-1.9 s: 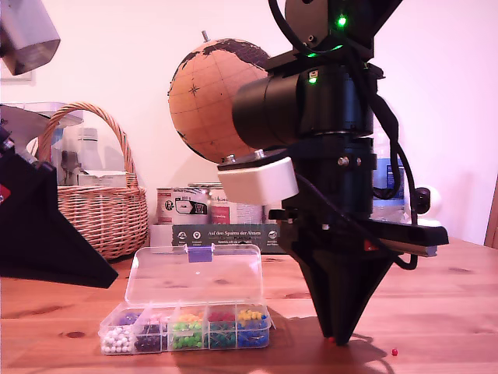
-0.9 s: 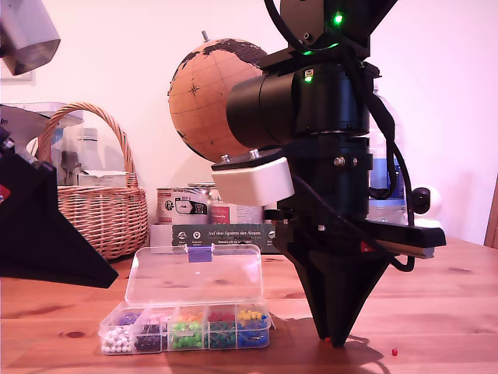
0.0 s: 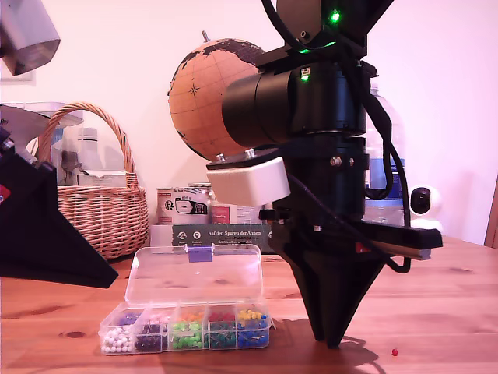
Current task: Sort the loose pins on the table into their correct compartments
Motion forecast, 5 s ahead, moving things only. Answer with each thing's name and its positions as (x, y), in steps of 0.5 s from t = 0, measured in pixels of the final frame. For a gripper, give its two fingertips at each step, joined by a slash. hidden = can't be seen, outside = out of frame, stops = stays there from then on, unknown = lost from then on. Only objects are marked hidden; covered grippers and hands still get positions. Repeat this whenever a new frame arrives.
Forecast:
right gripper: (319, 340)/(333, 347) (323, 342)/(335, 348) (325, 341)/(338, 347) (328, 339)/(341, 346) (329, 338)/(344, 345) (330, 339)/(345, 346) (331, 339)/(346, 346) (332, 339)/(346, 346) (333, 341)/(344, 347) (335, 342)/(342, 345) (338, 341)/(344, 343)

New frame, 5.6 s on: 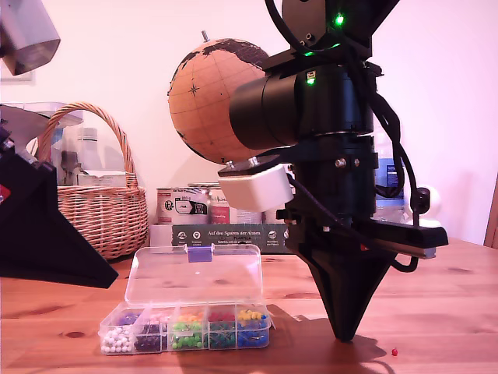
right gripper: (341, 338)/(346, 340) (304, 312)/(309, 314) (267, 286)/(271, 287) (228, 270)/(232, 272) (218, 266)/(221, 269) (216, 281)/(219, 284) (216, 291)/(219, 294) (217, 301)/(220, 304) (216, 298)/(220, 304) (216, 294)/(221, 300) (235, 269)/(239, 271)

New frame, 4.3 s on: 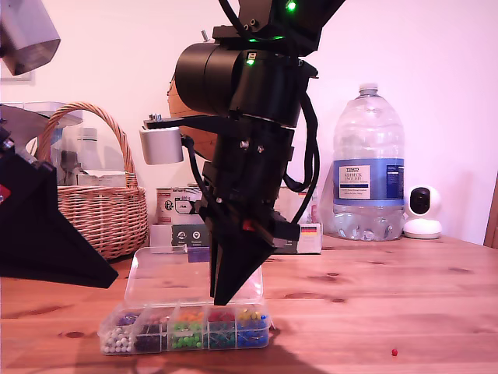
left gripper: (112, 281)/(111, 278) (112, 281)/(111, 278) (112, 281)/(111, 278) (112, 281)/(111, 278) (116, 276)/(114, 273) (119, 272)/(118, 269) stops
right gripper: (215, 297)/(220, 305) (218, 290)/(222, 292) (261, 238)/(265, 239) (310, 245)/(314, 246) (351, 266)/(355, 268) (389, 285)/(398, 290) (389, 311)/(409, 323) (383, 333)/(403, 347) (386, 342)/(405, 355) (388, 343)/(407, 356) (383, 346)/(402, 359)

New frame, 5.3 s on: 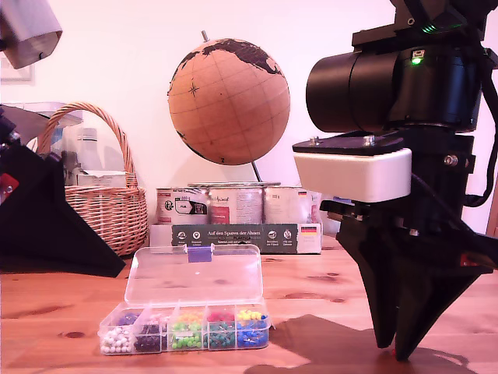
right gripper: (383, 347)/(402, 360) (384, 351)/(402, 362) (384, 351)/(402, 362) (385, 350)/(402, 361) (388, 349)/(403, 360) (392, 353)/(401, 357) (392, 351)/(400, 356) (375, 332)/(381, 336) (353, 308)/(358, 311) (303, 275)/(307, 278) (245, 256)/(249, 259)

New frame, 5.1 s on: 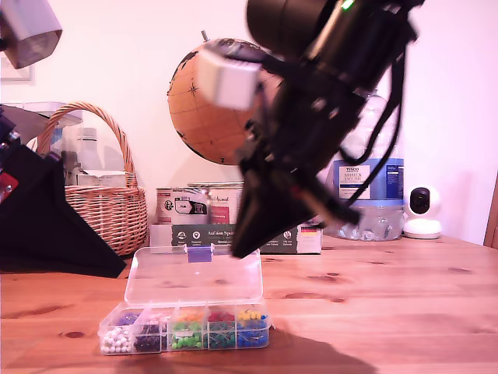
left gripper: (121, 271)/(119, 268) (121, 271)/(119, 268) (120, 273)/(118, 270) (120, 273)/(119, 270) (121, 273)/(119, 270) (121, 273)/(119, 270) (124, 267)/(122, 264) (133, 223)/(131, 220) (103, 121)/(101, 121) (32, 71)/(30, 76) (22, 72)/(19, 76)
right gripper: (235, 254)/(239, 257) (212, 273)/(216, 277) (213, 305)/(217, 310) (215, 304)/(219, 309) (216, 302)/(221, 309) (215, 297)/(219, 306) (222, 271)/(226, 275) (251, 147)/(255, 149) (334, 65)/(337, 63) (460, 30)/(462, 27) (479, 51)/(482, 54)

